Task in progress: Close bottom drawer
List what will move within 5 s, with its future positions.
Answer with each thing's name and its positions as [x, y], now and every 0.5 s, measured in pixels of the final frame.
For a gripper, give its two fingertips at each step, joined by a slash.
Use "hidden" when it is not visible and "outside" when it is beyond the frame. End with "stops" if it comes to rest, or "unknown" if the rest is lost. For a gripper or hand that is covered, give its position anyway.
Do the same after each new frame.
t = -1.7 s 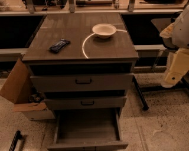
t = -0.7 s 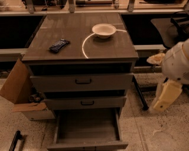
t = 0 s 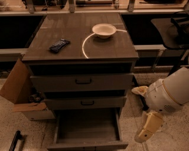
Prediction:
robot gripper with yellow fingers: [132, 91]/[138, 140] [129, 96]/[135, 143] [124, 108]/[131, 148] [117, 120]/[125, 150] [111, 128]/[120, 150] [111, 127]/[119, 150] [108, 127]/[117, 150] [106, 131]/[113, 150] [105, 143]/[107, 150] [105, 145]/[107, 150] [106, 148]/[107, 150]

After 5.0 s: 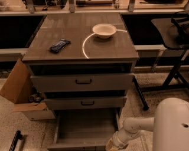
grey drawer with black handle: [88, 130] [88, 130] [88, 130] [88, 130] [88, 129] [87, 127] [87, 126] [87, 126] [87, 124] [87, 121] [87, 119]
robot gripper with yellow fingers: [106, 148]/[107, 150] [108, 149]/[108, 150] [108, 150]/[109, 150] [109, 150]/[109, 150] [108, 148]/[109, 150] [107, 145]/[108, 147] [107, 143]/[108, 146] [107, 140]/[108, 143] [107, 135]/[107, 138] [106, 131]/[107, 133] [106, 126]/[107, 128]

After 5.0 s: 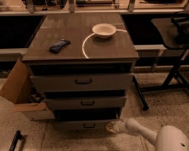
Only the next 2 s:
robot gripper with yellow fingers: [106, 126]/[107, 128] [107, 123]/[107, 124] [107, 119]/[108, 121] [108, 118]/[109, 120] [109, 121]/[109, 123]

